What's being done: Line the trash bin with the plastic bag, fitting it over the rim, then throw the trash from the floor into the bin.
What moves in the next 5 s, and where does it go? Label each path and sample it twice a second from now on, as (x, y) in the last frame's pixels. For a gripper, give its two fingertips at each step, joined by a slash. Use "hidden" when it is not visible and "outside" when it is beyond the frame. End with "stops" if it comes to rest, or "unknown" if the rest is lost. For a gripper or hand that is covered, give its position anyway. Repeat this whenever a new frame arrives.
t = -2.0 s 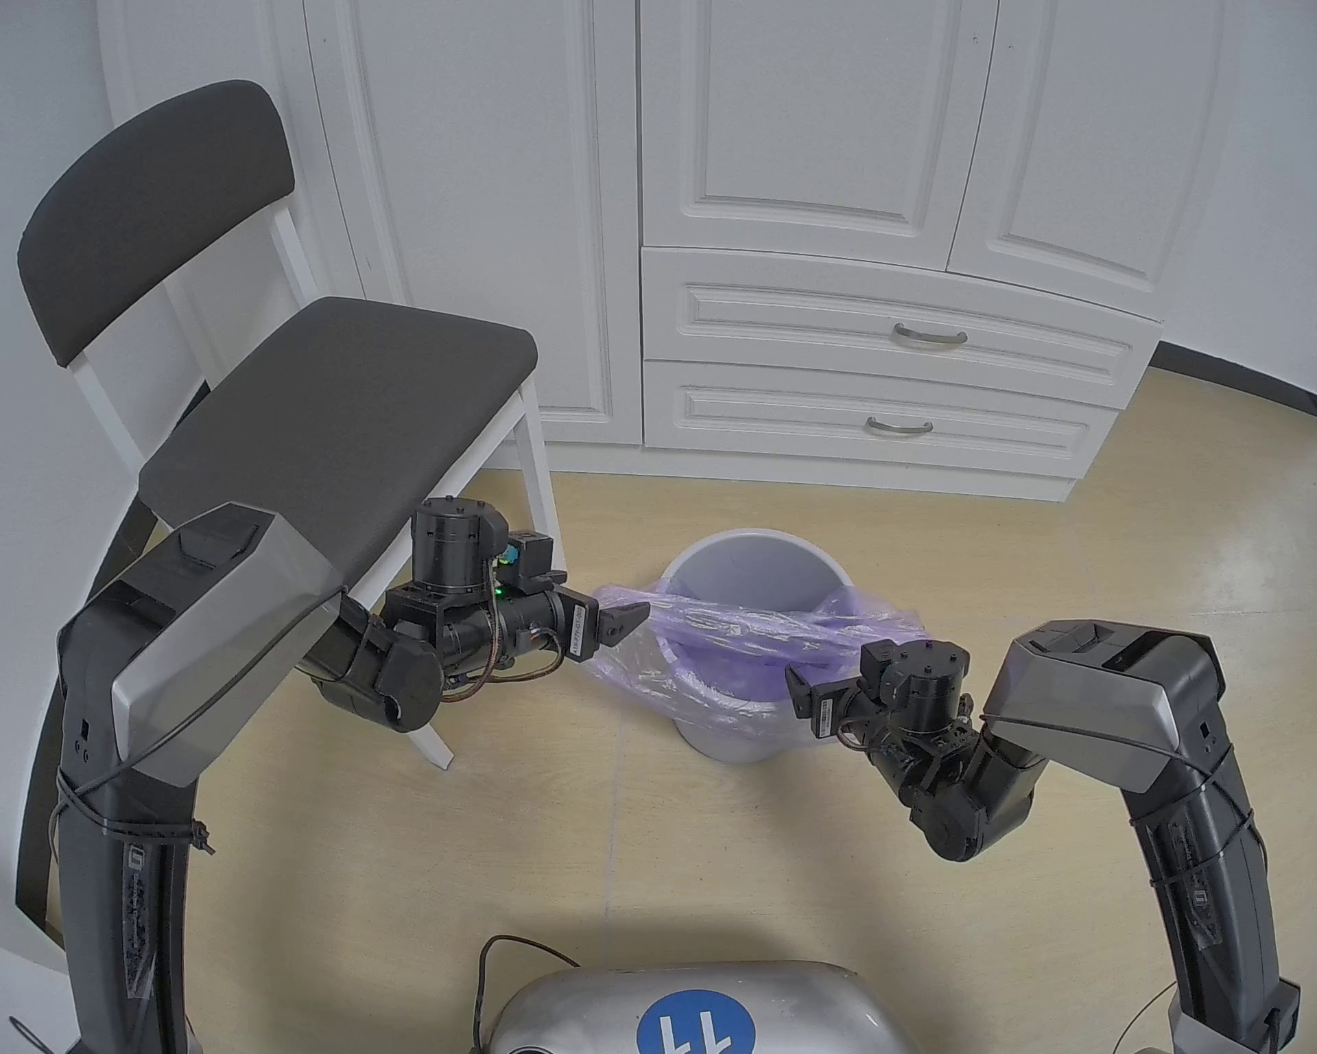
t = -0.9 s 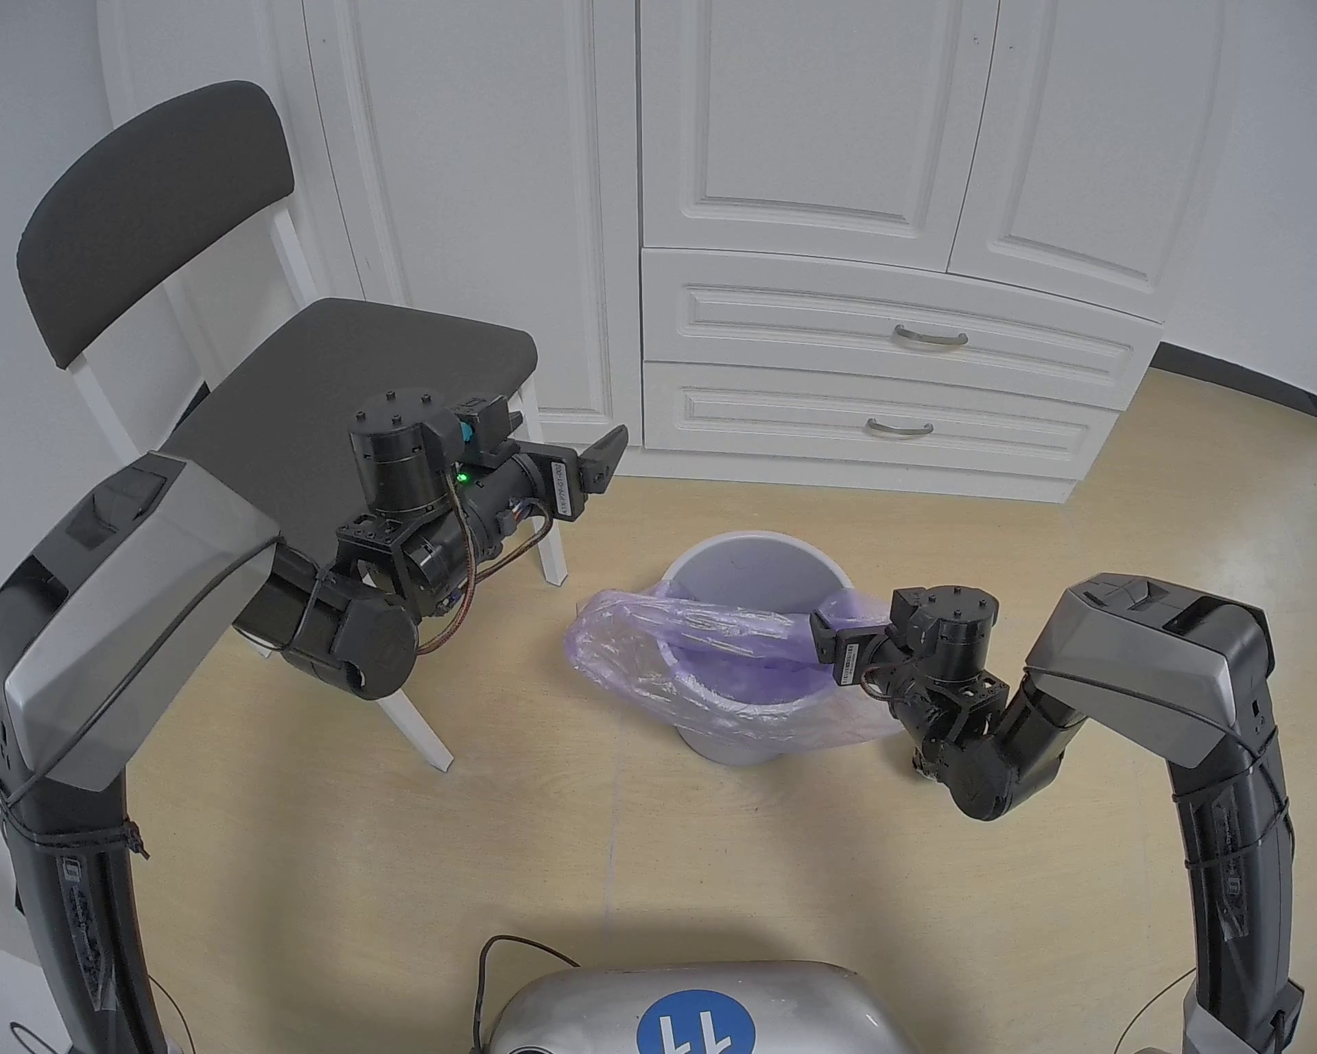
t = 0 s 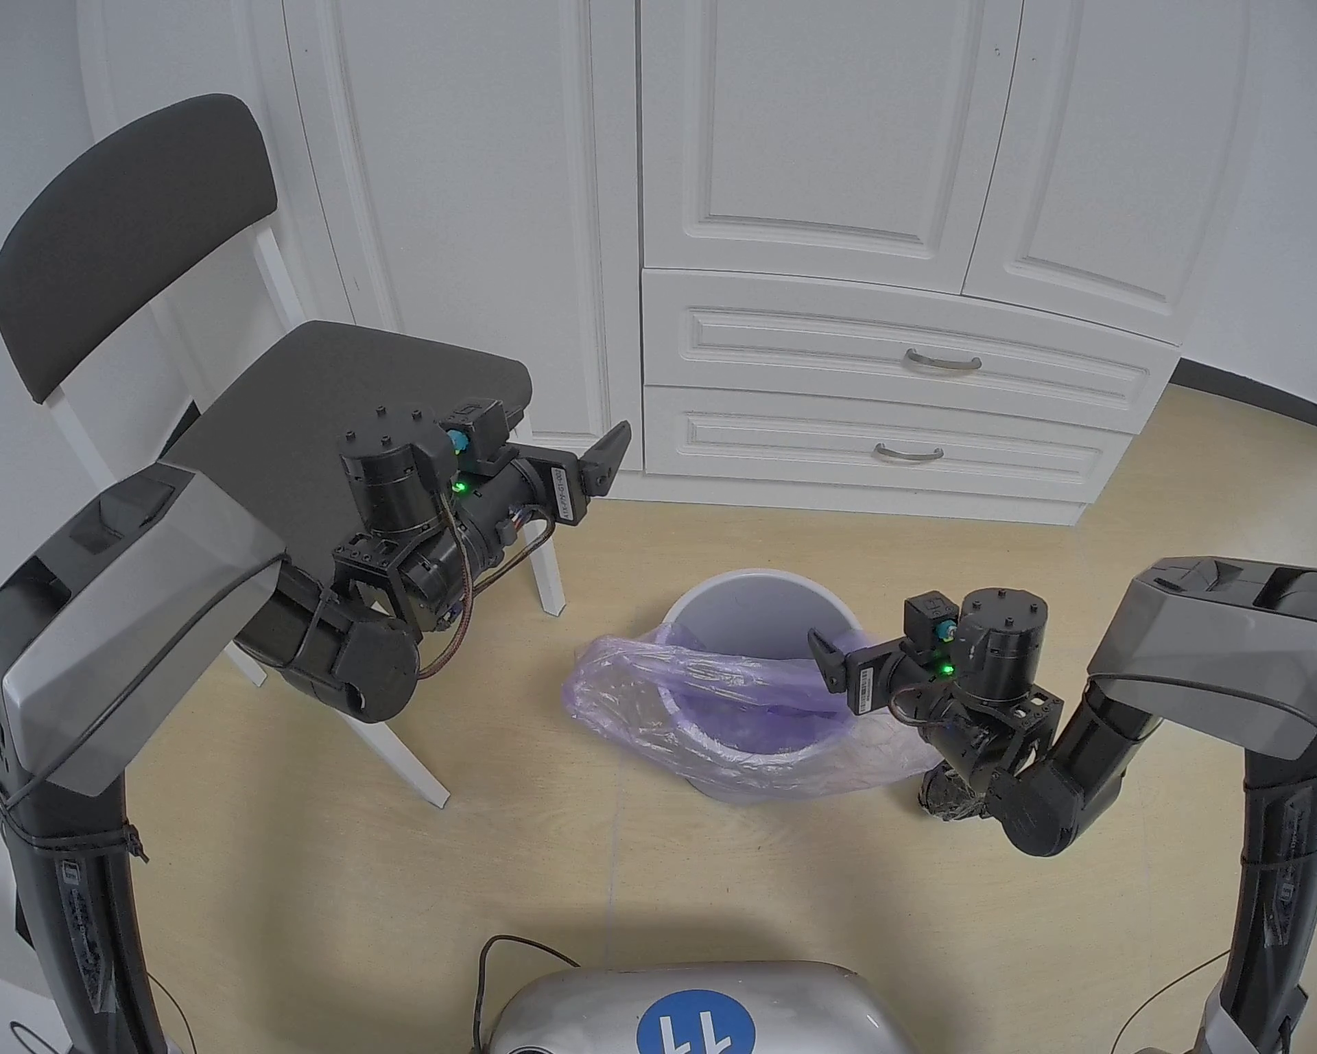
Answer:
purple plastic bag: (747, 716) (747, 716) (747, 716) (747, 716) (747, 716) (747, 716) (750, 706) (757, 681) (766, 660) (767, 648) (756, 648)
robot's left gripper: (518, 413)/(620, 427) (497, 408)/(596, 419) (488, 414)/(584, 423) (490, 414)/(586, 424) (492, 423)/(590, 435) (454, 430)/(549, 442) (419, 404)/(514, 411) (416, 398)/(511, 405) (418, 396)/(514, 403) (423, 395)/(519, 403) (459, 420)/(556, 433)
robot's right gripper: (818, 632)/(911, 603) (827, 666)/(923, 597) (828, 677)/(929, 596) (835, 669)/(937, 588) (806, 641)/(903, 583) (785, 705)/(854, 631) (769, 694)/(827, 636) (799, 570)/(803, 568) (805, 534)/(810, 533) (811, 504)/(824, 501) (767, 542)/(852, 512)

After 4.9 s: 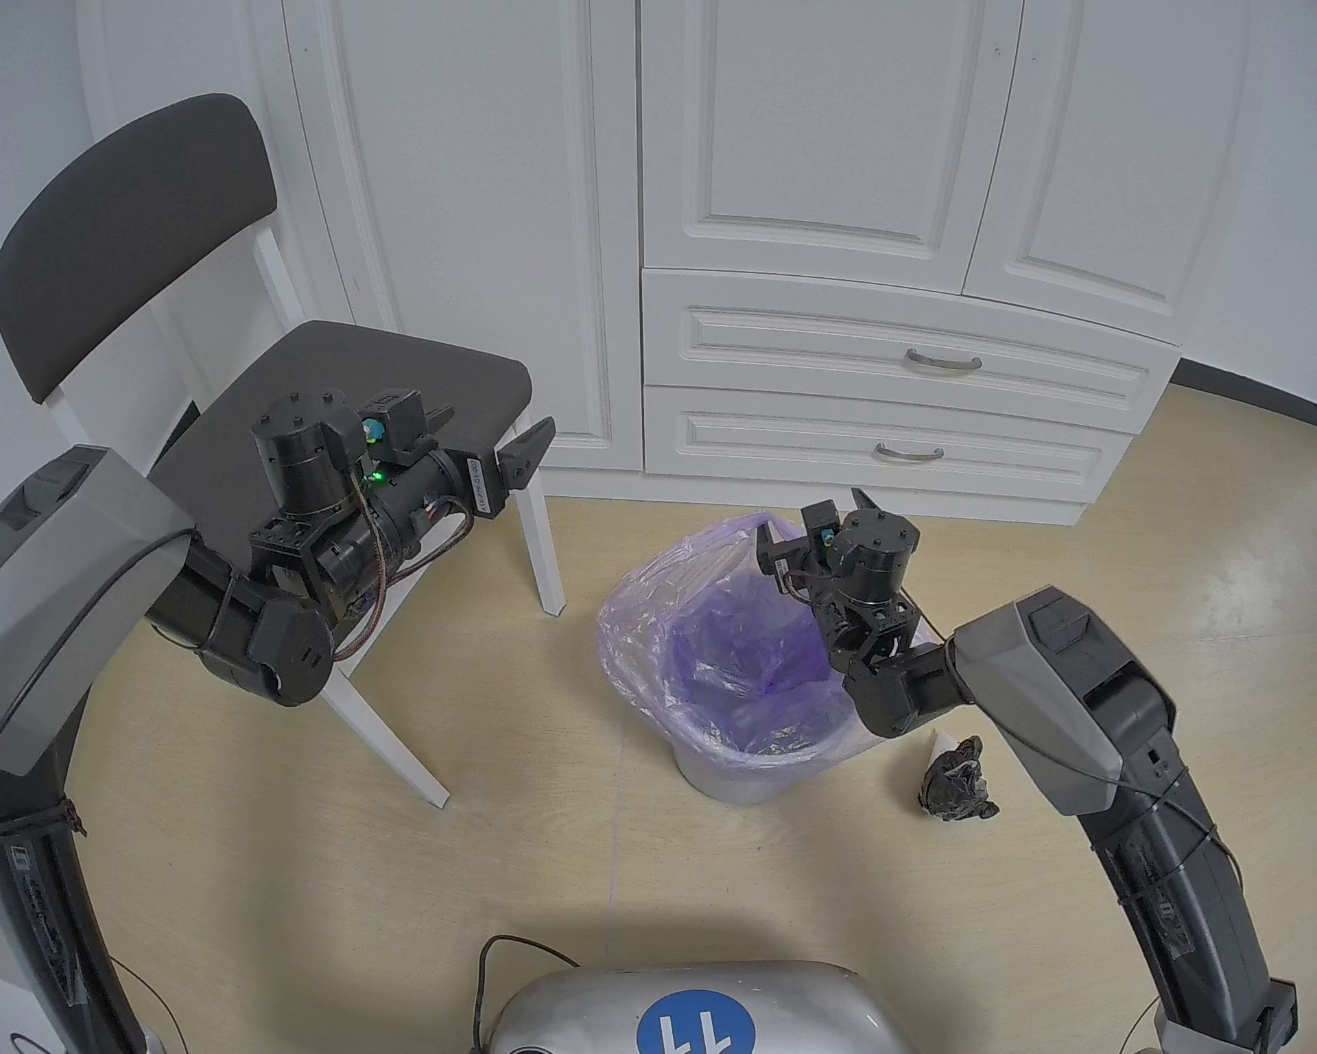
purple plastic bag: (755, 648) (759, 648) (766, 651) (766, 652) (765, 657) (763, 661) (761, 652) (758, 652) (754, 663) (732, 679) (730, 681)
round white trash bin: (759, 686) (759, 686) (759, 686) (759, 686) (759, 686) (759, 686) (759, 686) (759, 686) (753, 690) (728, 706) (728, 706)
robot's left gripper: (449, 412)/(546, 423) (561, 511)/(659, 538) (629, 561)/(719, 587) (601, 583)/(685, 604) (562, 578)/(644, 585) (565, 602)/(642, 607) (560, 576)/(635, 575) (561, 577)/(637, 576) (554, 580)/(629, 578) (543, 555)/(619, 551) (533, 581)/(606, 578)
robot's right gripper: (768, 521)/(854, 495) (798, 619)/(888, 594) (845, 632)/(933, 622) (854, 597)/(934, 602) (856, 563)/(928, 584) (868, 573)/(934, 601) (862, 548)/(926, 581) (831, 557)/(894, 590) (835, 568)/(894, 604) (814, 599)/(878, 633) (833, 580)/(893, 616)

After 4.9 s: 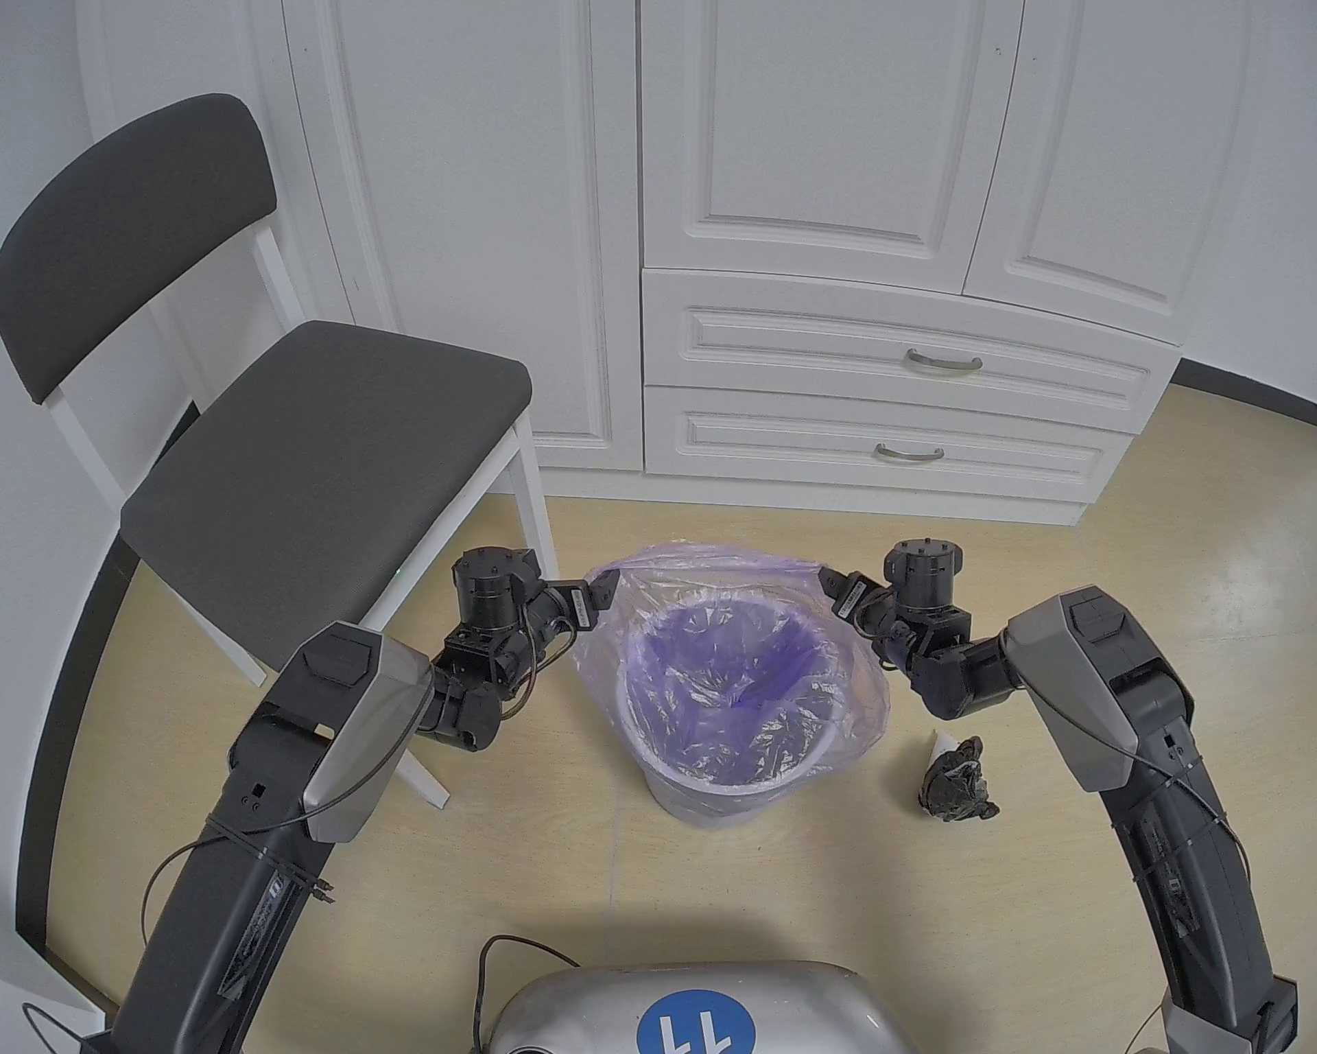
purple plastic bag: (728, 679) (737, 686) (746, 693) (747, 698) (742, 701) (741, 702) (737, 703) (730, 705) stops
robot's left gripper: (537, 570)/(611, 567) (542, 628)/(614, 626) (555, 643)/(628, 643) (530, 648)/(607, 649) (505, 652)/(586, 655) (498, 654)/(586, 664) (476, 694)/(565, 716) (499, 649)/(581, 666) (525, 658)/(601, 675) (524, 687)/(594, 712) (508, 686)/(583, 704)
robot's right gripper: (830, 574)/(890, 609) (833, 604)/(894, 635) (858, 590)/(919, 624) (890, 598)/(961, 622) (869, 646)/(937, 671) (895, 646)/(965, 664) (885, 692)/(955, 698) (867, 698)/(935, 707) (858, 707)/(925, 717) (857, 705)/(923, 717) (882, 684)/(950, 697)

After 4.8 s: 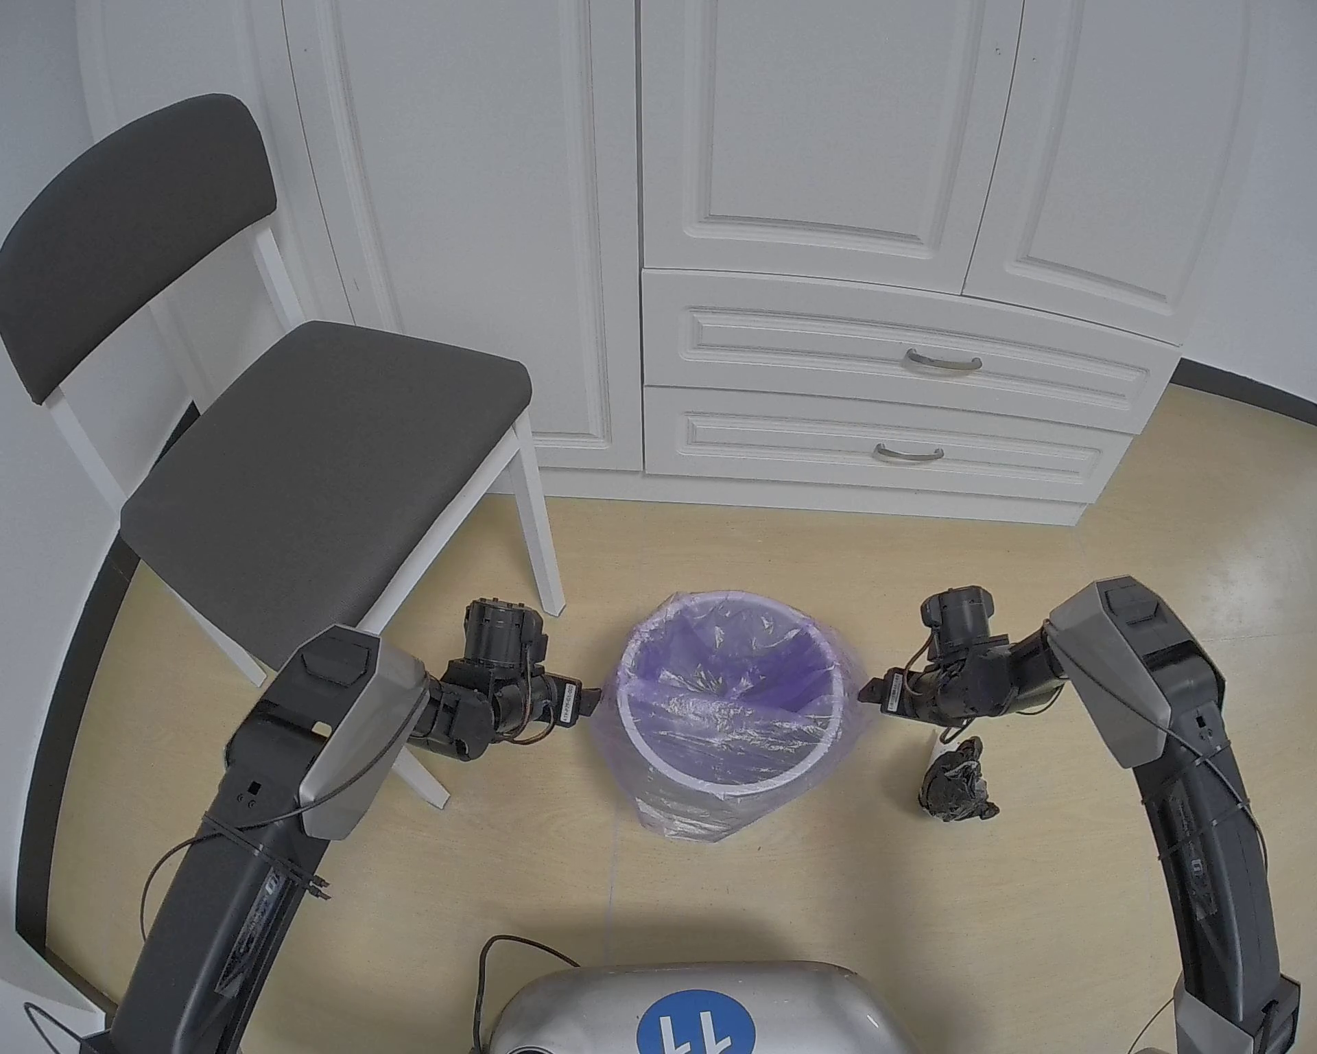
purple plastic bag: (728, 712) (728, 712) (728, 712) (728, 712) (727, 706) (726, 688) stops
round white trash bin: (728, 706) (728, 706) (728, 706) (728, 706) (727, 701) (725, 686) stops
crumpled black and white wrapper: (955, 780) (955, 780) (955, 780) (955, 780) (954, 774) (950, 760) stops
robot's left gripper: (523, 672)/(595, 690) (477, 694)/(557, 715) (432, 671)/(529, 698) (309, 609)/(414, 635) (264, 579)/(362, 595) (249, 565)/(347, 579) (199, 592)/(291, 604) (158, 594)/(254, 621) (142, 597)/(239, 629) (145, 609)/(243, 643) (153, 622)/(252, 660)
robot's right gripper: (866, 698)/(933, 712) (909, 656)/(978, 668) (964, 622)/(1041, 627) (1049, 634)/(1127, 635) (1063, 608)/(1139, 612) (1064, 614)/(1142, 619) (1013, 634)/(1092, 638) (1024, 620)/(1112, 598) (969, 683)/(1047, 671) (921, 724)/(992, 740) (916, 731)/(984, 753)

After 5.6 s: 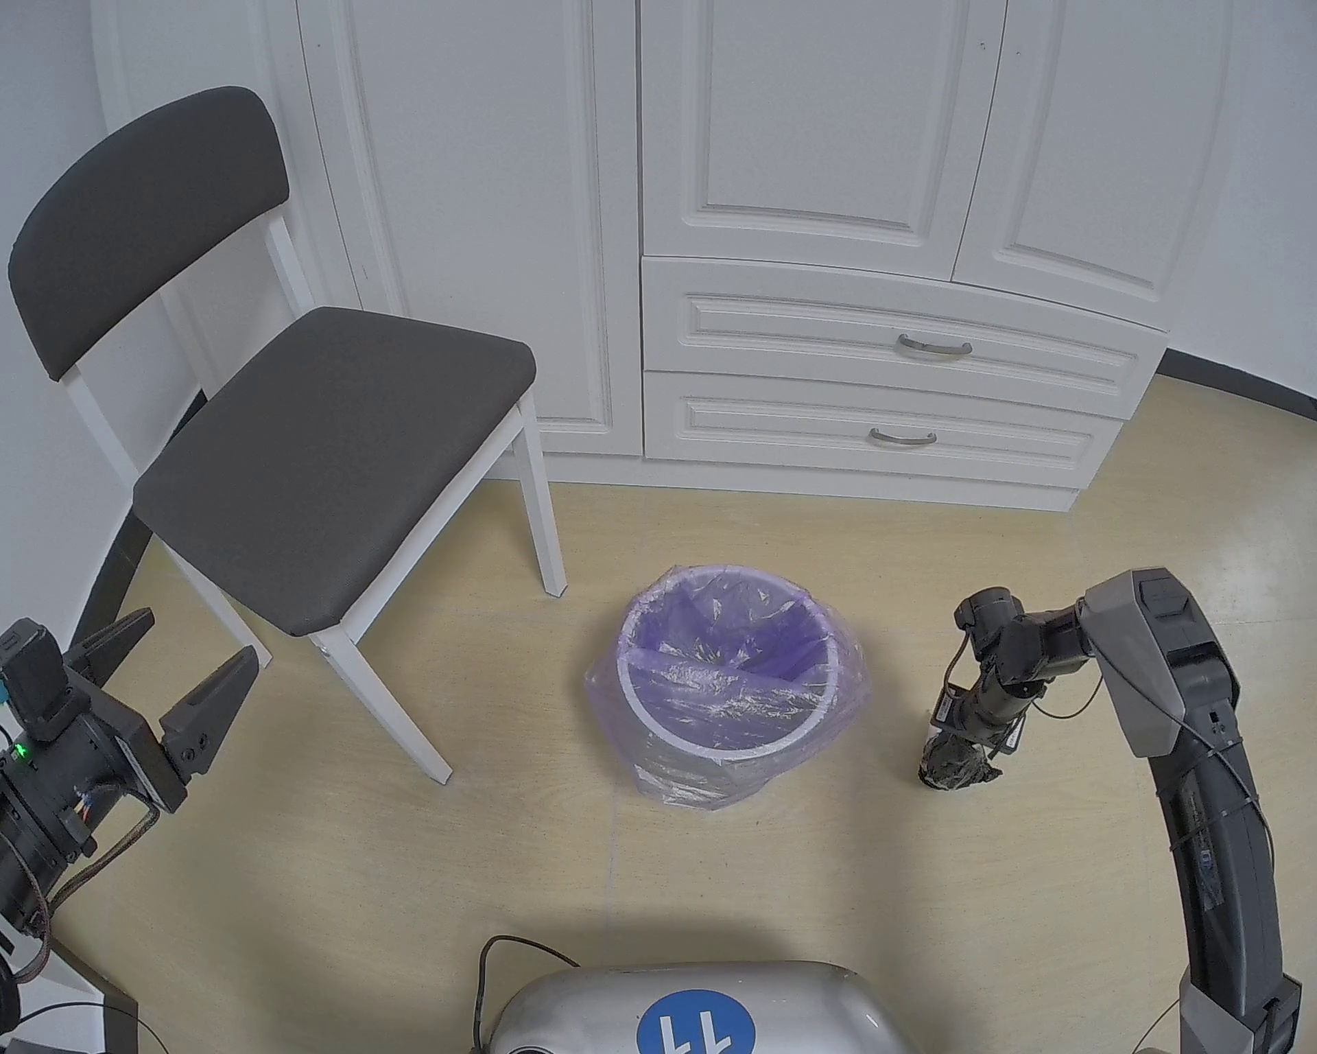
crumpled black and white wrapper: (955, 749) (982, 611) (899, 609) (816, 606) (733, 603) (697, 672) (707, 677) (730, 667) (715, 685) (728, 687) (740, 687)
robot's left gripper: (147, 615)/(246, 651) (135, 601)/(232, 635) (125, 598)/(223, 636) (127, 605)/(227, 649) (128, 605)/(228, 650) (120, 600)/(219, 646) (117, 599)/(216, 645) (125, 604)/(224, 654) (124, 604)/(224, 654) (123, 603)/(221, 654) (131, 612)/(231, 667)
robot's right gripper: (957, 741)/(963, 743) (985, 595)/(989, 597) (858, 445)/(864, 450) (723, 580)/(727, 584) (743, 614)/(747, 618) (691, 687)/(695, 690) (714, 650)/(718, 654) (741, 655)/(745, 659) (708, 689)/(713, 692) (729, 677)/(734, 681) (740, 674)/(744, 677)

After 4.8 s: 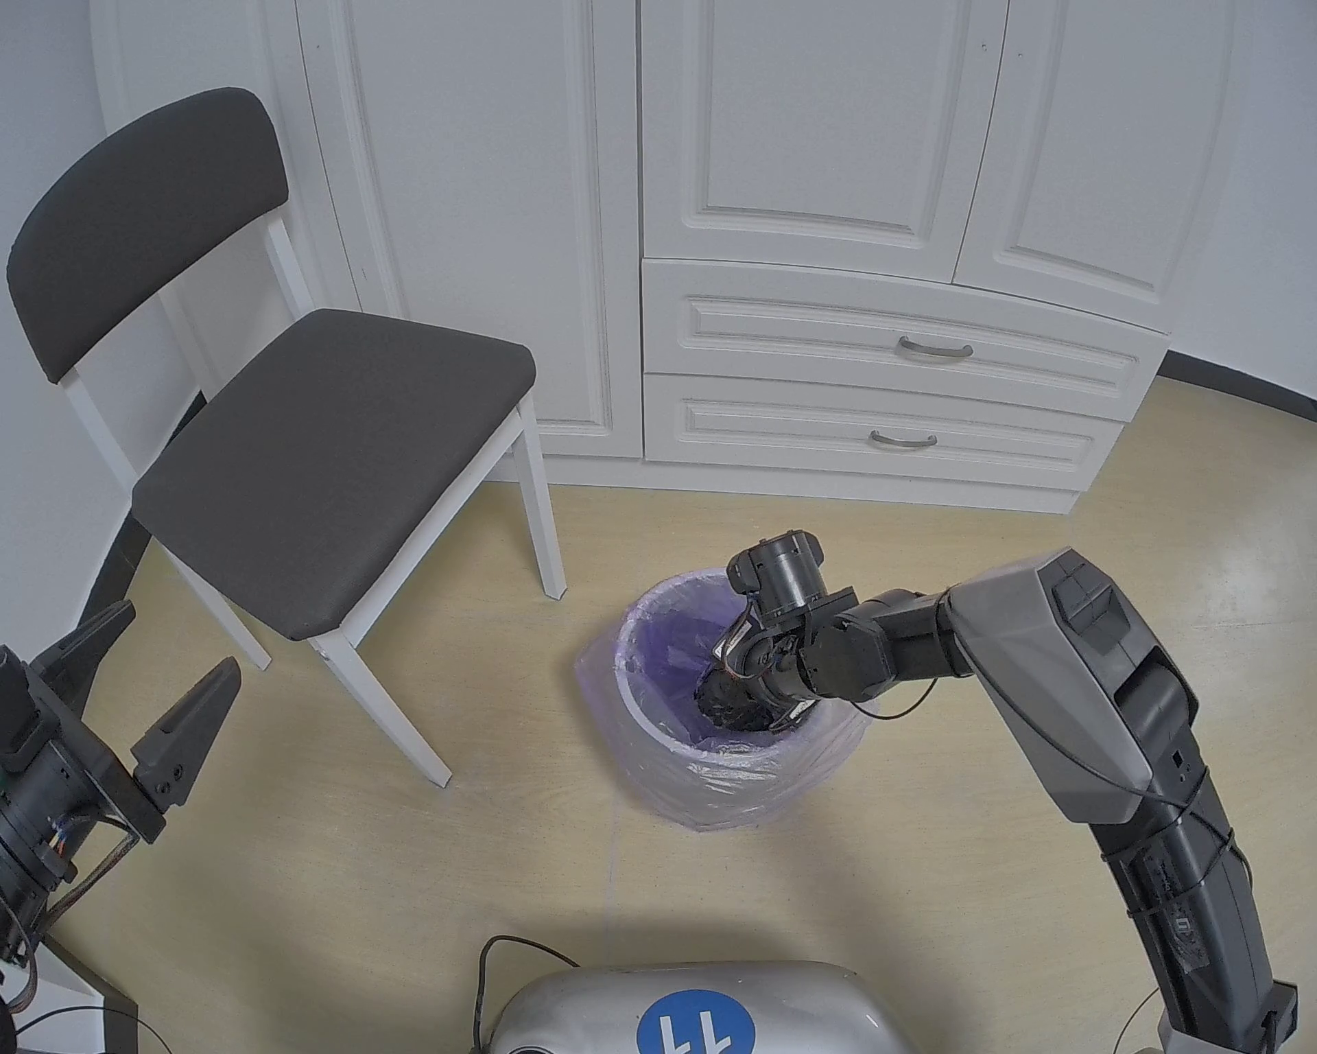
robot's left gripper: (128, 609)/(228, 663) (133, 613)/(233, 669) (133, 613)/(232, 669) (134, 614)/(234, 671) (134, 630)/(233, 684) (55, 602)/(145, 626) outside/(67, 653) outside outside/(17, 873) (16, 860)/(101, 893) (52, 881)/(142, 923)
robot's right gripper: (739, 673)/(743, 676) (727, 666)/(747, 685) (709, 618)/(774, 683) (689, 535)/(762, 614) (838, 521)/(942, 562) (1164, 550)/(1241, 551) outside outside (1284, 838)/outside (1251, 872)/outside (1220, 905)/(1295, 844)

